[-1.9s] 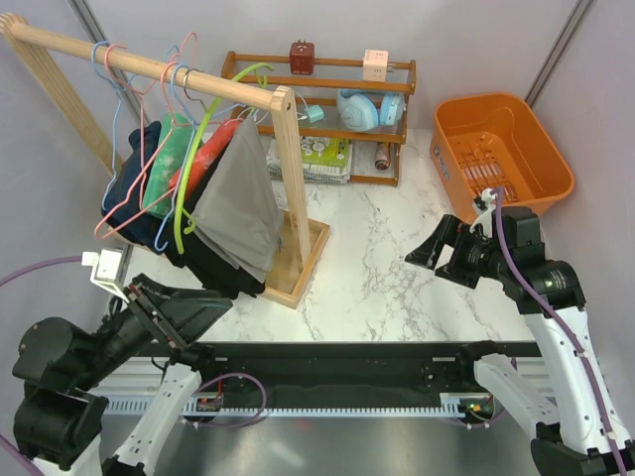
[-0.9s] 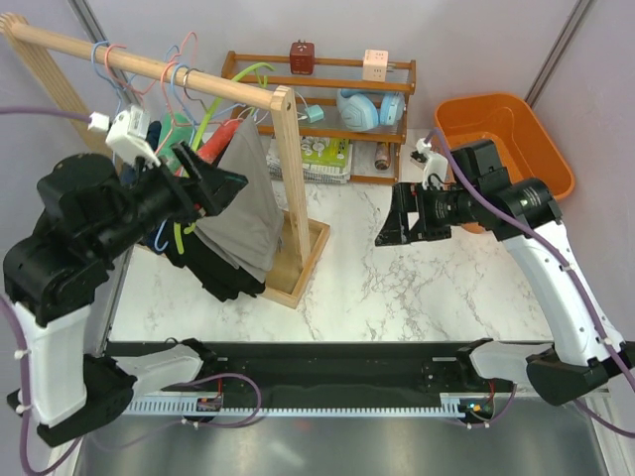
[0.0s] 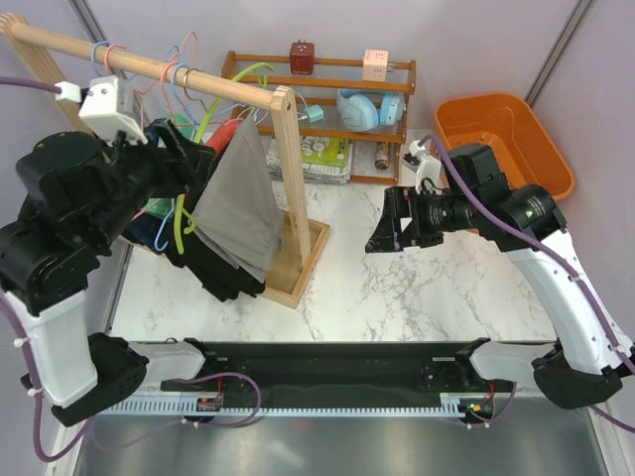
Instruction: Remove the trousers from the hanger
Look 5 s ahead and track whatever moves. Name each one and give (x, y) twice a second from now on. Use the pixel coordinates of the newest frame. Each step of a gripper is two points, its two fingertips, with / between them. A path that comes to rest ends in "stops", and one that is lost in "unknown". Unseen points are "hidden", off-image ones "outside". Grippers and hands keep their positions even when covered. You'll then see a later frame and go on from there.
green hanger: (210, 147) (210, 147) (211, 147) (214, 147) (218, 146) (211, 147) (200, 160) (185, 200) (161, 226) (193, 271) (248, 273)
grey trousers: (239, 203) (239, 203) (241, 202) (244, 201) (246, 200) (241, 202) (234, 214) (220, 254) (208, 282) (217, 330) (261, 341)
robot's left gripper: (177, 152)/(212, 150) (182, 161)/(217, 159) (188, 168)/(215, 166) (200, 167)/(220, 167) (210, 161)/(213, 161) (204, 162)/(207, 162) (191, 173)/(195, 173) (169, 222)/(172, 223) (139, 265)/(141, 266) (136, 324)/(137, 327) (203, 313)/(204, 315)
robot's right gripper: (367, 247)/(395, 243) (372, 249)/(400, 245) (371, 250)/(398, 247) (371, 250)/(398, 247) (371, 249)/(398, 246) (369, 247)/(395, 245) (368, 247)/(395, 245) (366, 247)/(393, 245) (366, 247)/(393, 245) (367, 246)/(395, 244) (382, 246)/(409, 242)

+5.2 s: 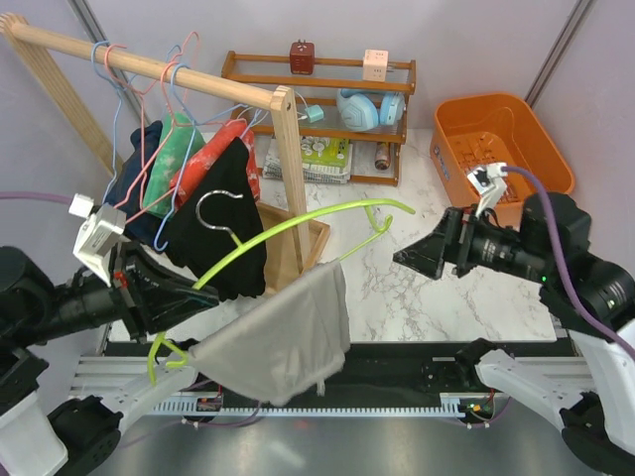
green hanger: (266, 264) (301, 210) (346, 178) (398, 174) (404, 153) (404, 137) (393, 128) (383, 121) stops
grey trousers: (281, 337) (304, 282) (350, 265) (386, 248) (403, 217) (404, 189) (390, 174) (384, 162) stops
robot's left gripper: (219, 291)/(219, 294) (249, 242)/(250, 244) (296, 199)/(297, 200) (370, 201)/(373, 203) (384, 163)/(388, 164) (400, 152)/(404, 152) (387, 138)/(391, 139) (376, 129)/(379, 130) stops
robot's right gripper: (394, 253)/(416, 246) (387, 249)/(401, 239) (386, 246)/(403, 239) (408, 231)/(440, 231) (424, 234)/(462, 233) (409, 229)/(444, 221) (402, 228)/(432, 216) (368, 225)/(400, 209) (371, 205)/(401, 195) (368, 207)/(398, 197) (377, 204)/(407, 196)

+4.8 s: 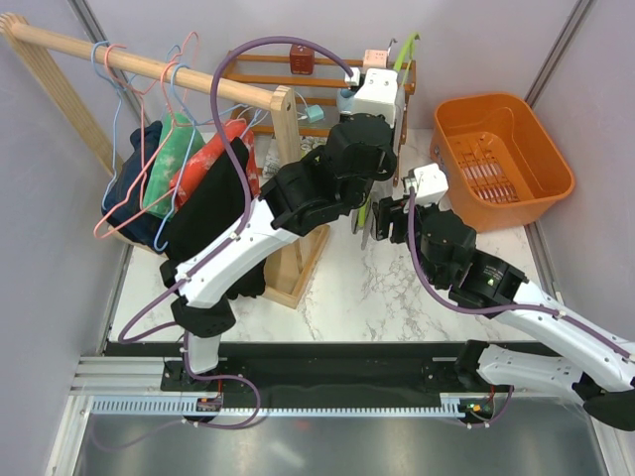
grey trousers: (385, 163) (387, 163) (385, 163) (387, 166) (386, 165) (384, 165) (384, 165) (384, 166) (385, 170) stops
robot's right gripper: (375, 204)/(404, 196) (377, 202)/(408, 193) (366, 212)/(398, 200) (372, 208)/(403, 197) (375, 209)/(409, 196) (373, 208)/(406, 196) (377, 200)/(405, 191) (369, 200)/(401, 188) (370, 193)/(392, 185) (387, 184)/(388, 184) (369, 204)/(390, 194)

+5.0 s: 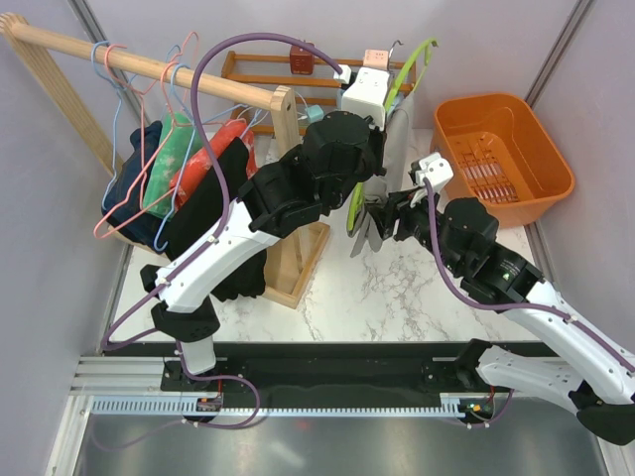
green hanger: (387, 125) (388, 125) (387, 125) (387, 125) (385, 124) (380, 121) (378, 121) (379, 124) (380, 125) (379, 133) (374, 148)
grey trousers: (385, 174) (387, 175) (386, 175) (385, 174) (385, 173) (380, 173) (381, 173) (381, 175) (382, 176) (385, 178) (407, 153)
robot's left gripper: (378, 133)/(382, 134) (379, 133)/(383, 134) (379, 133)/(382, 134) (378, 133)/(382, 133) (379, 133)/(382, 133) (374, 127)/(377, 127) (371, 128)/(374, 128) (373, 130)/(376, 130) (371, 131)/(374, 131) (373, 140)/(376, 140) (366, 149)/(369, 149)
robot's right gripper: (368, 205)/(389, 194) (368, 204)/(390, 193) (370, 198)/(393, 187) (365, 200)/(390, 187) (368, 192)/(393, 181) (363, 193)/(394, 181) (371, 181)/(394, 176) (382, 174)/(382, 174) (391, 166)/(391, 166) (400, 140)/(400, 140) (438, 97)/(438, 97)

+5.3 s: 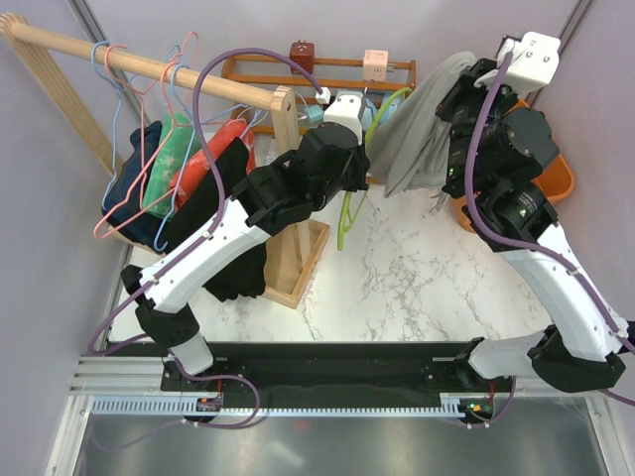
green hanger: (369, 159) (360, 181) (358, 198) (359, 204) (358, 204) (335, 222) (271, 256) (218, 268) (186, 266) (180, 248) (204, 213)
grey trousers: (425, 131) (471, 106) (528, 123) (514, 152) (482, 164) stops
robot's left gripper: (362, 163)/(365, 163) (352, 185)/(355, 185) (348, 204)/(350, 205) (350, 213)/(353, 214) (335, 208)/(337, 210) (314, 226)/(316, 228) (231, 284)/(233, 286) (189, 282)/(191, 283) (148, 285)/(150, 286) (153, 270)/(156, 270) (183, 223)/(186, 224)
robot's right gripper: (468, 63)/(468, 63) (524, 27)/(524, 27) (580, 65)/(580, 65) (496, 124)/(496, 124) (452, 123)/(473, 129) (469, 121)/(502, 135) (446, 149)/(485, 162) (441, 173)/(480, 184) (437, 184)/(477, 192) (434, 186)/(473, 193) (434, 180)/(473, 187)

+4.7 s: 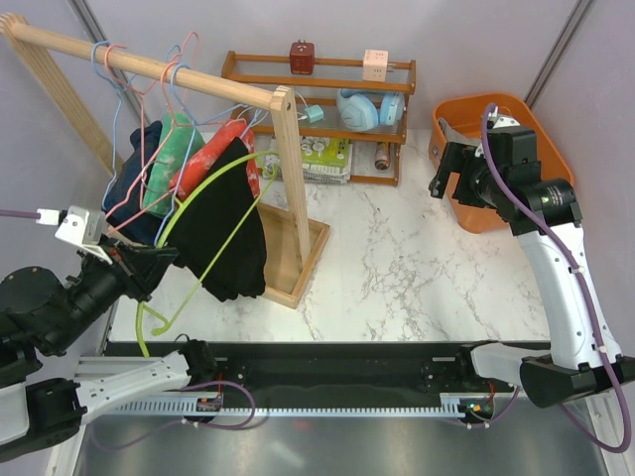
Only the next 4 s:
green hanger: (198, 236) (213, 195) (243, 171) (258, 172) (254, 166) (257, 164) (266, 164) (264, 159) (262, 154)
robot's left gripper: (173, 248)/(176, 248) (196, 202)/(199, 202) (232, 172)/(235, 173) (248, 177)/(251, 178) (216, 192)/(255, 201) (229, 204)/(231, 228) (425, 270)/(452, 298) (331, 297)/(357, 316) (296, 313)/(312, 324)
robot's right gripper: (433, 185)/(472, 193) (432, 179)/(471, 186) (431, 179)/(469, 186) (417, 190)/(451, 196) (400, 217)/(428, 225) (399, 248)/(423, 255) (393, 269)/(415, 280) (392, 279)/(414, 291) (385, 286)/(401, 298)

